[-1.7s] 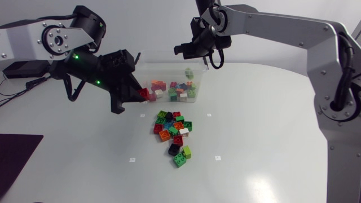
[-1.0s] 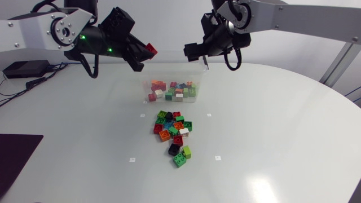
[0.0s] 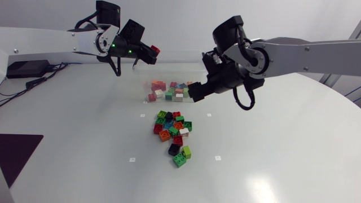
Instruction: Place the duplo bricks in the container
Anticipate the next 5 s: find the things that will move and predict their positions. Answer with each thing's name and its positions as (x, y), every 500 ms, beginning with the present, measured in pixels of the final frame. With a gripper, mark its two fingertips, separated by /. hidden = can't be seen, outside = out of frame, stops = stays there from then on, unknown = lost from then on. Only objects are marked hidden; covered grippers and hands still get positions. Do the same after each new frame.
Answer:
red duplo brick: (155, 51) (155, 75) (155, 90) stops
green duplo brick: (188, 126) (188, 126) (188, 126) (188, 126) (189, 126) (191, 126) (195, 126) (202, 118) (204, 106) (199, 83) (191, 69)
red duplo brick: (158, 129) (158, 129) (158, 129) (158, 129) (158, 129) (158, 129) (158, 129) (158, 129) (158, 132) (155, 138) (144, 119)
robot's left gripper: (152, 52)/(159, 56) (141, 39)/(158, 49) (124, 34)/(144, 46) (112, 48)/(133, 62) (115, 73)/(133, 89) (140, 109)/(151, 128) (146, 123)/(150, 143) (155, 120)/(156, 140) (158, 130)/(156, 149) (156, 138)/(155, 146) (143, 120)/(143, 128)
robot's right gripper: (191, 98)/(211, 90) (187, 121)/(206, 113) (185, 126)/(203, 120) (183, 126)/(201, 121) (183, 128)/(198, 123) (187, 127)/(194, 125) (191, 131)/(197, 129) (199, 118)/(205, 116) (202, 112)/(208, 110) (196, 85)/(204, 84) (187, 70)/(194, 69)

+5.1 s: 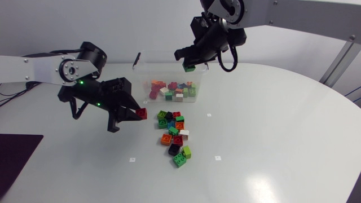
green duplo brick: (189, 67) (187, 62) (181, 68) (171, 92) (173, 94) (173, 94) (173, 94) (173, 94) hidden (173, 94) (173, 94)
red duplo brick: (141, 114) (142, 86) (144, 61) (150, 52) (155, 49) (157, 63) (160, 82) stops
robot's left gripper: (141, 114)/(141, 122) (139, 89)/(141, 96) (143, 63)/(147, 69) (147, 53)/(151, 58) (154, 50)/(158, 55) (152, 48)/(162, 57) (141, 34)/(158, 48) (122, 42)/(139, 60) (118, 60)/(133, 82) (129, 83)/(140, 106) (145, 111)/(150, 132)
robot's right gripper: (185, 68)/(192, 67) (184, 60)/(190, 59) (181, 58)/(196, 56) (185, 57)/(206, 54) (192, 85)/(213, 79) (179, 108)/(199, 100) (177, 124)/(194, 116) (177, 122)/(192, 115) (177, 122)/(190, 116) (182, 124)/(188, 121) (191, 113)/(198, 110)

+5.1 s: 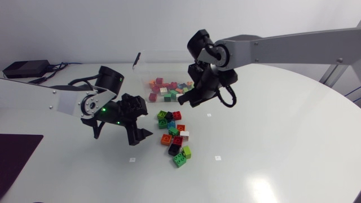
green duplo brick: hidden hidden hidden (199, 64) hidden hidden hidden (187, 97) stops
green duplo brick: (162, 123) (163, 125) (163, 126) (162, 125) (154, 115) (148, 103) (150, 82) (154, 64) (157, 59) (155, 73) (153, 86)
robot's left gripper: (148, 116)/(152, 137) (156, 119)/(159, 138) (161, 121)/(164, 137) (163, 129)/(164, 137) (154, 119)/(155, 127) (147, 106)/(148, 114) (146, 90)/(149, 97) (153, 63)/(157, 68) (157, 52)/(161, 56) (159, 50)/(170, 59) (150, 44)/(165, 56)
robot's right gripper: (193, 107)/(200, 105) (198, 96)/(205, 93) (200, 80)/(208, 78) (196, 65)/(204, 63) (190, 65)/(197, 64) (185, 63)/(195, 61) (184, 63)/(203, 60) (191, 72)/(213, 67) (195, 90)/(217, 84) (197, 93)/(219, 87) (191, 111)/(212, 102)

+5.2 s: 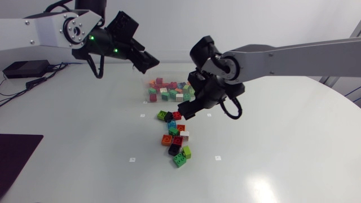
red duplo brick: (177, 116) (177, 116) (177, 116) (177, 116) (181, 111) (186, 106) (191, 96) (194, 84) (191, 75) (188, 68) (186, 64)
robot's left gripper: (146, 50)/(161, 65) (128, 77)/(141, 96) (124, 79)/(137, 99) (120, 81)/(133, 102) (119, 81)/(132, 102) (133, 107)/(140, 129) (148, 113)/(150, 134) (156, 110)/(156, 130) (161, 109)/(159, 127) (163, 109)/(160, 126) (164, 113)/(160, 129)
robot's right gripper: (185, 118)/(205, 109) (175, 120)/(193, 111) (174, 119)/(191, 110) (171, 120)/(187, 112) (175, 118)/(181, 115) (183, 112)/(190, 109) (191, 100)/(199, 97) (190, 86)/(198, 84) (188, 80)/(196, 77) (185, 71)/(193, 69) (184, 65)/(192, 63)

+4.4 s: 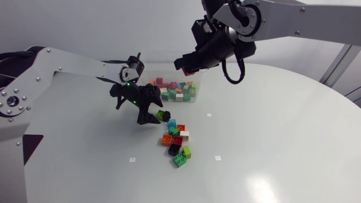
red duplo brick: (189, 69) (187, 65) (184, 60) (184, 57) (185, 62) (178, 82) (178, 82) (178, 82) hidden hidden hidden
lime green duplo brick: (160, 115) (160, 118) (159, 120) (156, 119) (150, 108) (149, 80) (151, 55) (153, 51) (160, 69) (164, 82) hidden
robot's left gripper: (163, 108)/(160, 126) (164, 112)/(160, 129) (162, 119)/(159, 129) (158, 122)/(156, 128) (152, 110)/(151, 117) (151, 77)/(152, 85) (150, 53)/(154, 59) (152, 50)/(156, 55) (153, 42)/(161, 49) (142, 30)/(157, 42) (120, 28)/(140, 43)
robot's right gripper: (186, 73)/(194, 71) (184, 67)/(192, 65) (180, 60)/(188, 59) (181, 59)/(189, 58) (182, 58)/(192, 57) (184, 63)/(202, 60) (186, 81)/(205, 76) (176, 99)/(195, 91) (169, 114)/(185, 106) (163, 116)/(179, 108) (160, 121)/(176, 114)

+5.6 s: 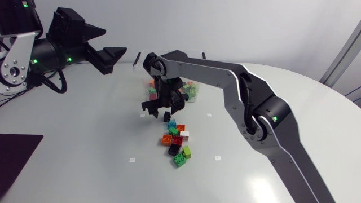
black duplo brick: (167, 117) (167, 117) (168, 117) (171, 115) (179, 107) (188, 90) (191, 71) (188, 60) (185, 50) (184, 61) (183, 86)
orange duplo brick: (166, 140) (166, 140) (166, 140) (166, 140) (166, 140) (166, 140) (166, 140) (166, 141) (166, 143) (162, 136) (156, 123)
robot's left gripper: (108, 34)/(129, 53) (105, 35)/(126, 55) (103, 32)/(125, 52) (103, 36)/(125, 56) (113, 60)/(129, 83) (145, 101)/(150, 127) (163, 129)/(160, 153) (169, 131)/(164, 150) (169, 141)/(166, 151) (164, 145)/(161, 152) (157, 126)/(155, 134)
robot's right gripper: (157, 119)/(173, 115) (156, 118)/(173, 117) (163, 119)/(175, 118) (171, 120)/(176, 119) (176, 109)/(182, 109) (188, 90)/(194, 90) (189, 76)/(195, 76) (186, 62)/(192, 62) (182, 46)/(188, 46) (183, 50)/(188, 51) (181, 54)/(194, 54)

